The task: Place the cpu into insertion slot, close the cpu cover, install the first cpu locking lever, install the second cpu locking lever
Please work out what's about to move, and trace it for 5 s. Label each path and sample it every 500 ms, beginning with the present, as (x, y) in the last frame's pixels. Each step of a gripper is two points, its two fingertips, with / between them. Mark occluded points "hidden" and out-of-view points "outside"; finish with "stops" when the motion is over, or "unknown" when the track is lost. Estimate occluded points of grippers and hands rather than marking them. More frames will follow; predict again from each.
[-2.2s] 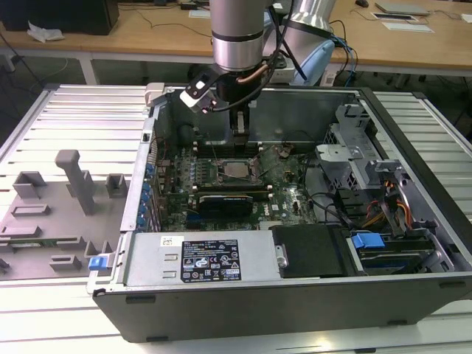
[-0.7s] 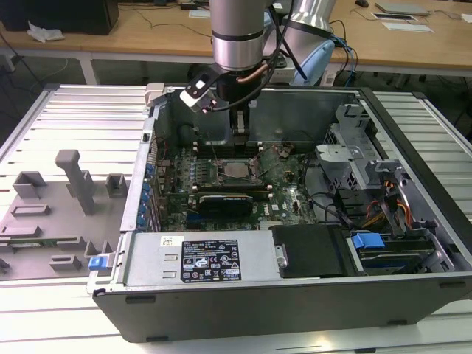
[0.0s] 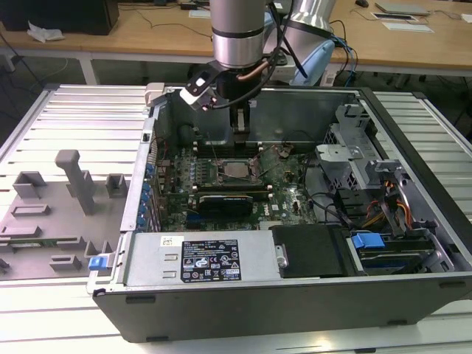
gripper: (240, 150)/(240, 150) (243, 150)/(243, 150) (247, 150)/(247, 150) (253, 150)/(253, 150) (261, 150)/(261, 150) (268, 150)/(268, 150) (276, 150)/(276, 150) (285, 150)/(285, 150) (287, 151)/(287, 151) (285, 155)/(285, 155) (285, 156)/(285, 156)

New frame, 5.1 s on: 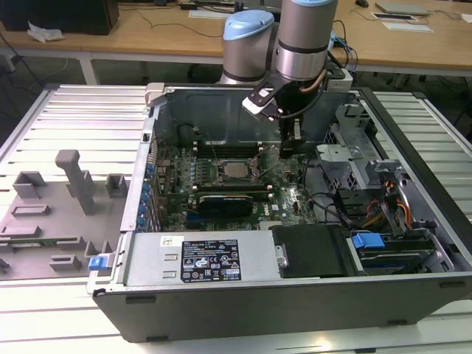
metal cpu cover: (260, 161) (260, 161) (259, 160) (258, 159) (256, 159) (254, 159) (253, 159) (252, 159) (244, 164) (237, 170) (237, 170)
metal cpu locking lever: (268, 170) (267, 168) (266, 167) (265, 167) (261, 166) (258, 165) (256, 164) (255, 164) (246, 171) (237, 178) (237, 178)
gripper: (285, 156)/(285, 156) (282, 156)/(282, 156) (277, 156)/(277, 156) (276, 156)/(276, 156) (271, 156)/(271, 156) (265, 156)/(265, 156) (263, 156)/(263, 156) (261, 156)/(261, 156) (260, 156)/(260, 156) (257, 156)/(257, 156) (250, 158)/(249, 158)

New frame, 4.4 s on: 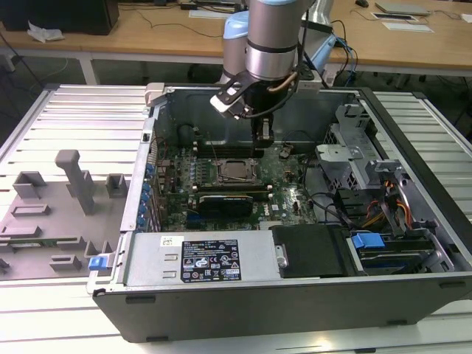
gripper: (259, 156)/(259, 156) (251, 157)/(251, 157) (245, 161)/(245, 161) stops

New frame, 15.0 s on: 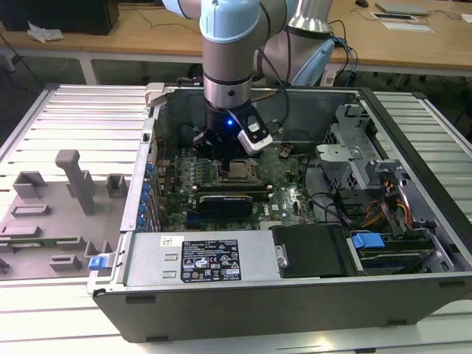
gripper: (226, 170)/(225, 170) (226, 166)/(226, 166) (227, 166)/(226, 166) (234, 166)/(233, 166) (237, 165)/(237, 165) (238, 160)/(237, 160) (238, 155)/(238, 155) stops

